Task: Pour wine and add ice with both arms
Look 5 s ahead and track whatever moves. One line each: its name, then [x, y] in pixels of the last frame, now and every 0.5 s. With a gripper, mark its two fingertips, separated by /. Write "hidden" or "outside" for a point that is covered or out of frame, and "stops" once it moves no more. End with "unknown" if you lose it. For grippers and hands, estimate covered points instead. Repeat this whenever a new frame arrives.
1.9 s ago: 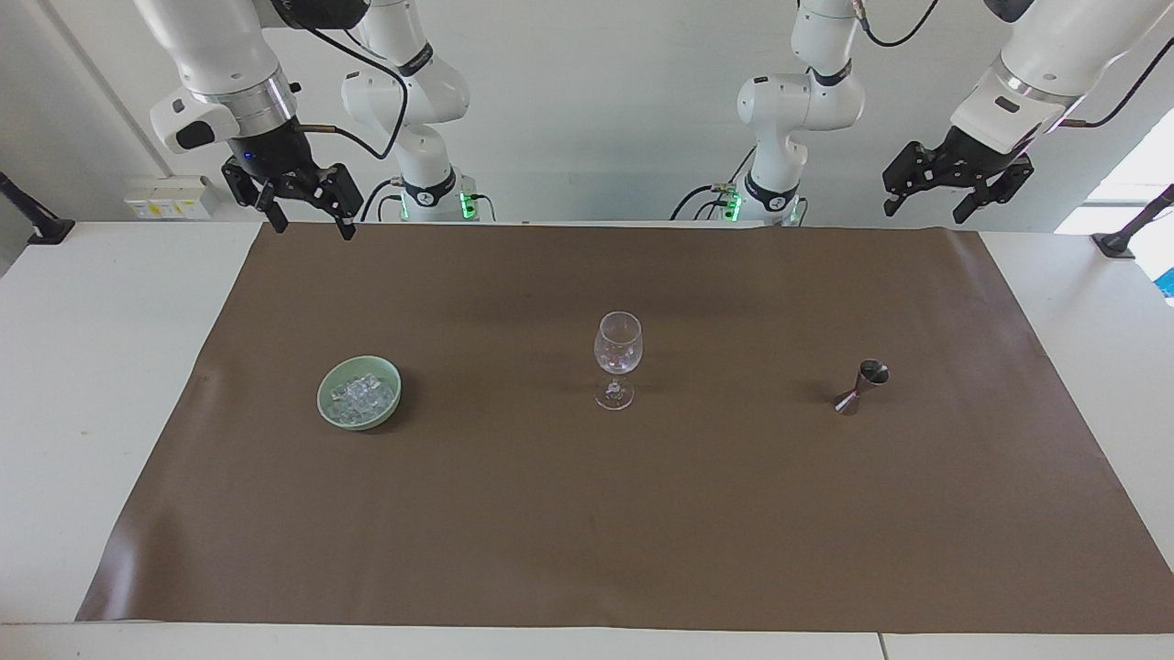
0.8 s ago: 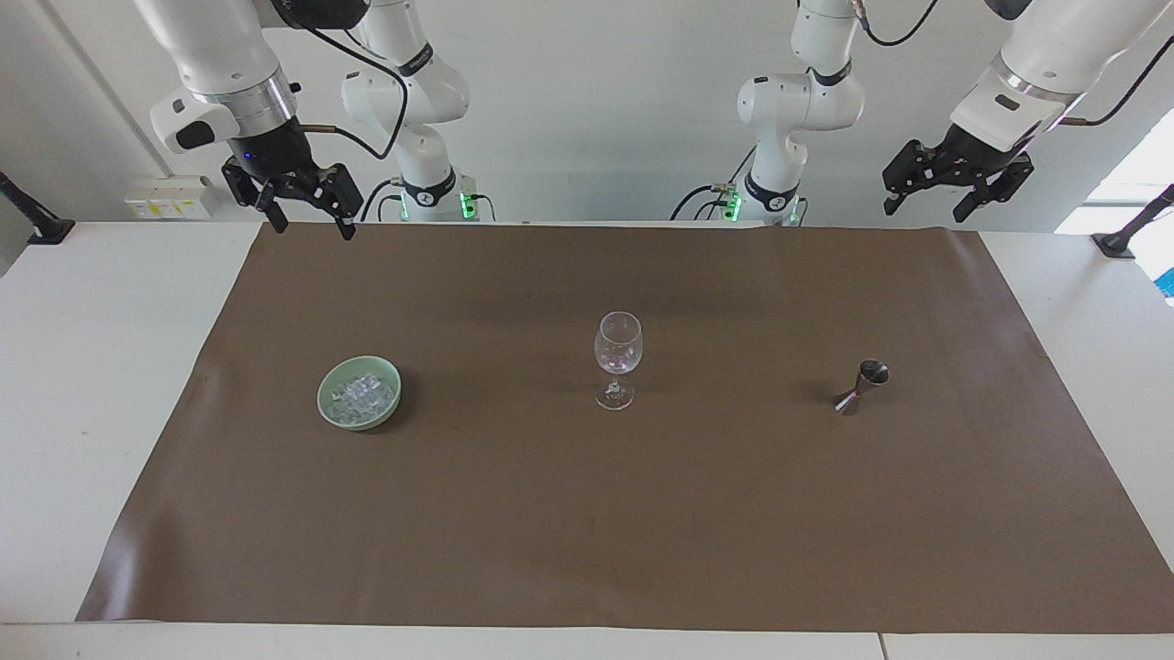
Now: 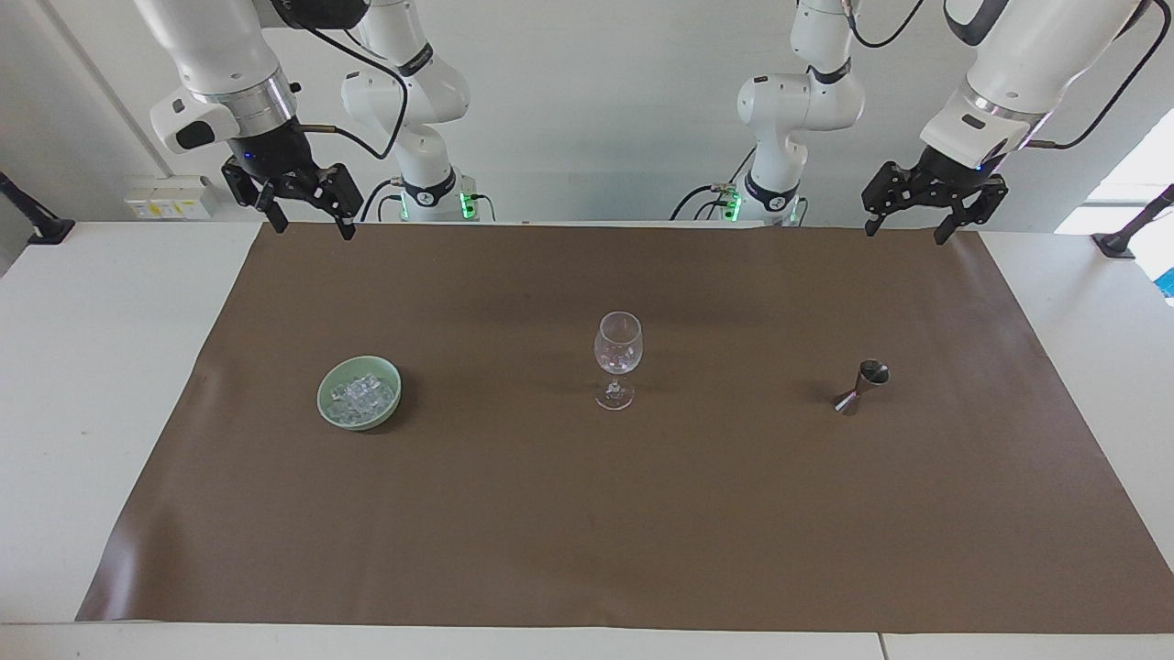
robot's left gripper: [871, 234]/[935, 240] [876, 239]/[941, 245] [876, 255]/[940, 262] [865, 260]/[929, 268] [868, 269]/[932, 275] [877, 310]/[941, 316] [881, 340]/[944, 345] [904, 359]/[960, 358] [919, 374]/[963, 367] [917, 391]/[947, 373] [926, 398]/[943, 373]

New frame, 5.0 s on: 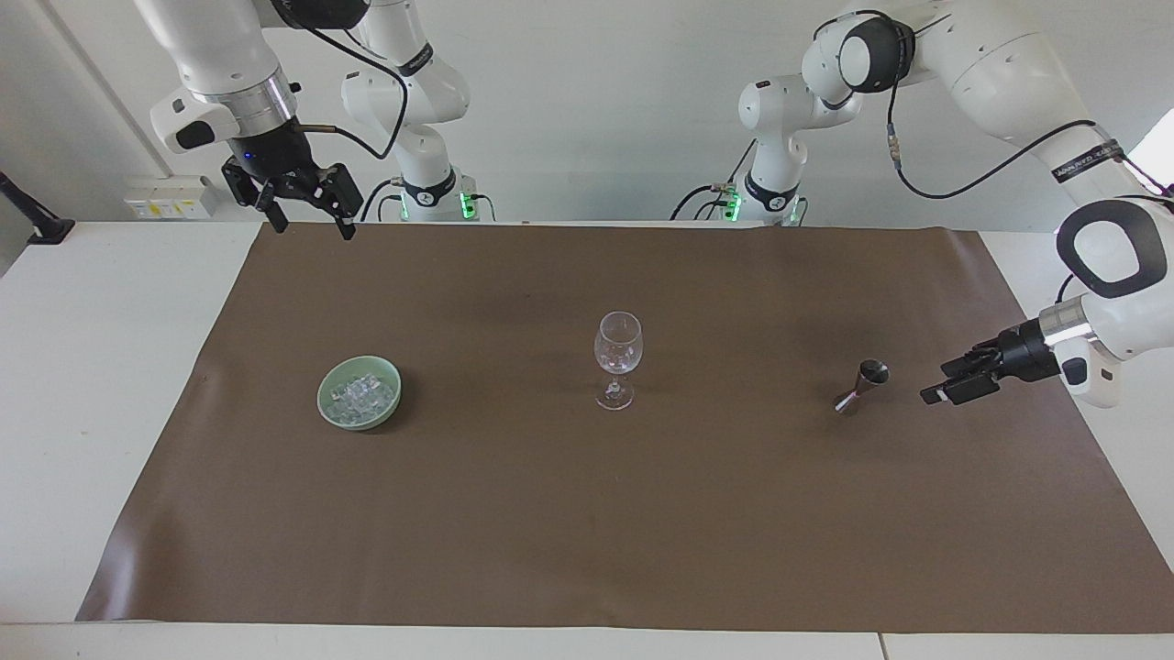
robot's left gripper: [926, 398]/[944, 373] [930, 401]/[937, 372] [932, 406]/[927, 375] [928, 414]/[914, 375] [921, 415]/[901, 374] [913, 417]/[891, 374] [897, 415]/[872, 373] [887, 412]/[861, 370] [880, 409]/[852, 368] [877, 407]/[847, 367] [871, 408]/[841, 368]

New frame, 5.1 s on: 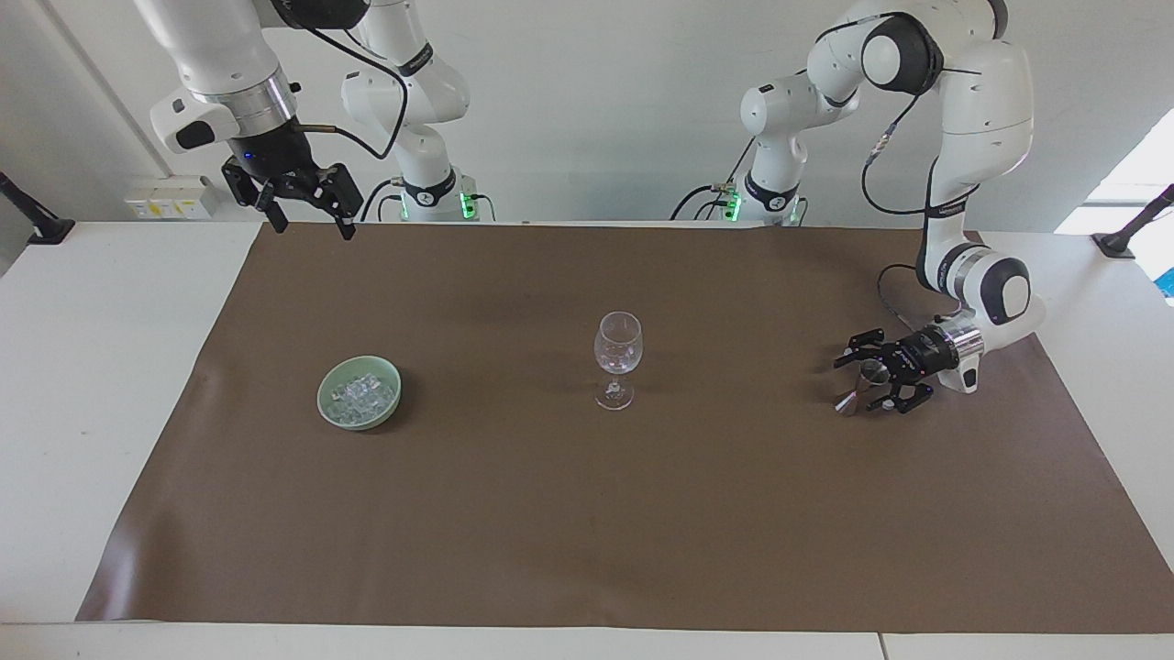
metal jigger: [860, 387] [860, 387] [860, 387] [860, 387] [860, 387] [860, 387] [859, 385] [854, 378] [861, 377] [863, 368] [853, 360]
robot's left gripper: [869, 408]/[839, 368] [863, 408]/[833, 370] [858, 408]/[828, 370] [857, 407]/[829, 371] [859, 406]/[830, 370] [864, 404]/[834, 370] [858, 401]/[835, 375] [848, 393]/[841, 384] [856, 391]/[848, 383] [856, 384]/[849, 375] [841, 375]/[835, 365]

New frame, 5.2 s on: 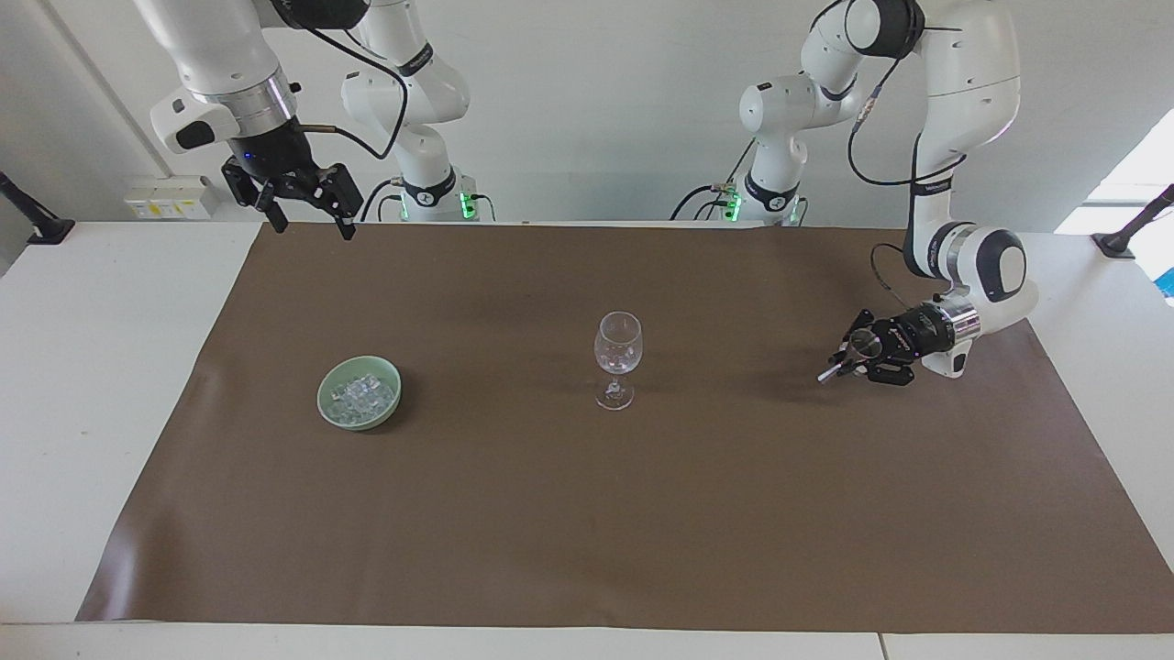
metal jigger: [849, 358] [837, 350] [809, 334] [763, 319] [714, 306] [684, 306] [677, 311] [668, 313] [658, 316] [659, 322] [661, 329]
robot's left gripper: [841, 372]/[834, 362] [827, 367]/[820, 357] [807, 351]/[801, 340] [755, 336]/[749, 326] [708, 322]/[702, 311] [672, 324]/[667, 315] [676, 329]/[671, 320] [664, 331]/[659, 323] [655, 334]/[651, 327] [658, 339]/[655, 334] [660, 346]/[657, 342]

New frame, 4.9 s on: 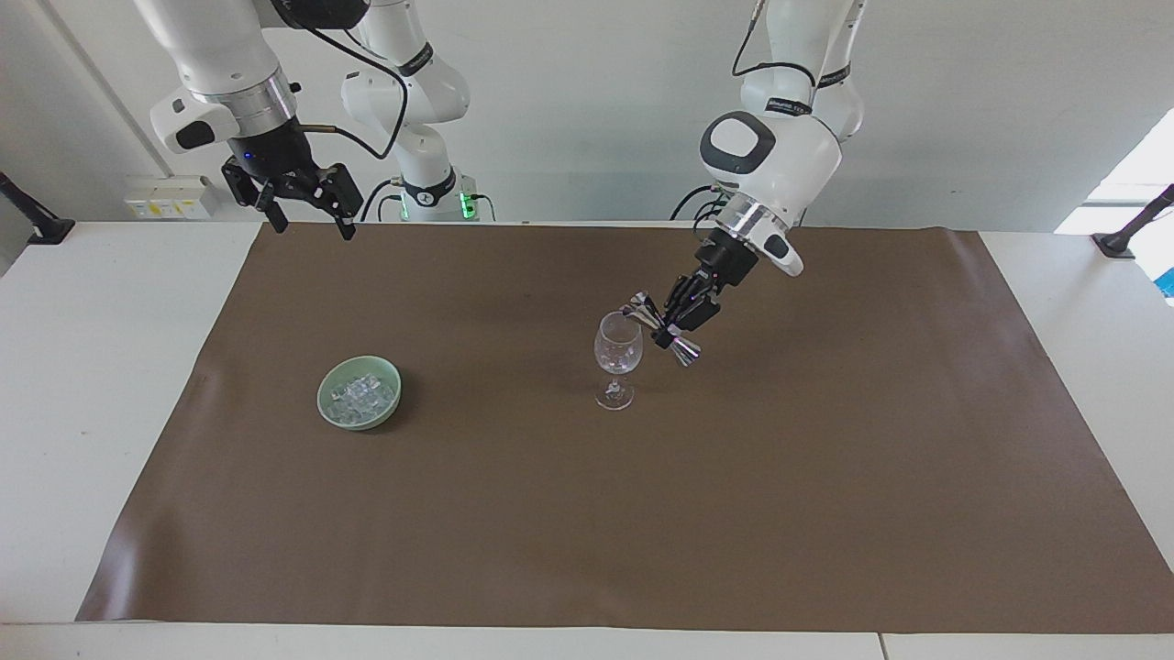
metal jigger: [660, 328] [664, 334] [662, 335] [663, 336] [664, 337] [662, 336] [660, 334] [660, 333] [657, 331] [663, 337] [697, 354]
robot's left gripper: [661, 345]/[658, 341] [664, 350]/[661, 347] [661, 350]/[660, 349] [660, 351]/[662, 351] [663, 351]/[665, 352] [660, 349]/[664, 350] [656, 347]/[661, 348] [656, 346]/[661, 348] [653, 344]/[657, 346] [656, 351]/[658, 351] [692, 369]/[691, 366]
robot's right gripper: [285, 228]/[348, 235] [285, 228]/[348, 235] [285, 228]/[348, 235] [285, 228]/[348, 235] [285, 228]/[348, 235] [285, 228]/[348, 235] [285, 228]/[348, 235] [284, 228]/[347, 235] [283, 228]/[345, 235] [291, 246]/[353, 250] [301, 286]/[362, 288]

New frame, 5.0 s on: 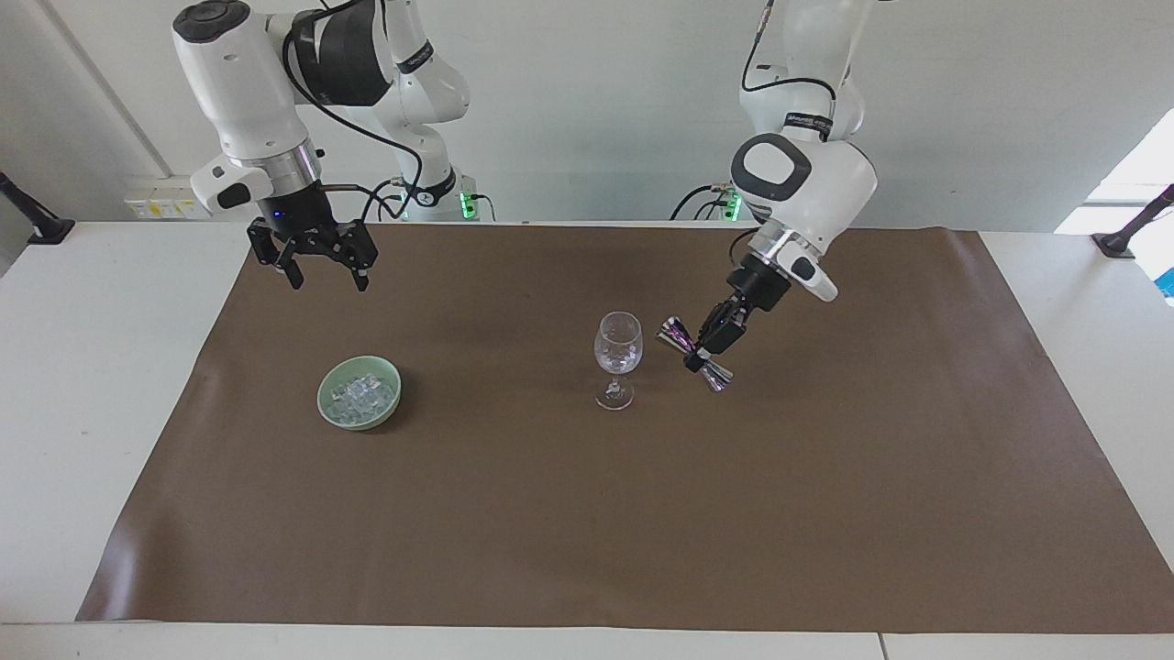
metal jigger: [695, 354] [741, 359] [786, 354] [828, 352] [838, 361] [849, 368] [856, 377] [872, 383] [871, 387] [863, 385] [860, 385]
clear ice cube: [356, 389] [356, 389] [356, 389] [356, 389] [356, 389] [356, 389] [356, 389] [354, 389] [351, 380] [347, 369] [347, 361]
robot's left gripper: [690, 369]/[689, 365] [738, 376]/[735, 371] [783, 370]/[778, 364] [825, 368]/[819, 361] [833, 380]/[827, 372] [847, 387]/[840, 378] [854, 396]/[845, 387] [868, 399]/[860, 391] [869, 403]/[861, 395] [857, 402]/[848, 393] [853, 402]/[844, 393]
robot's right gripper: [301, 285]/[361, 287] [314, 319]/[373, 318] [319, 354]/[376, 349] [325, 383]/[379, 377] [327, 388]/[372, 382] [337, 391]/[368, 386] [342, 391]/[365, 387] [347, 390]/[362, 387] [343, 381]/[359, 379] [342, 369]/[358, 368] [351, 352]/[367, 352]

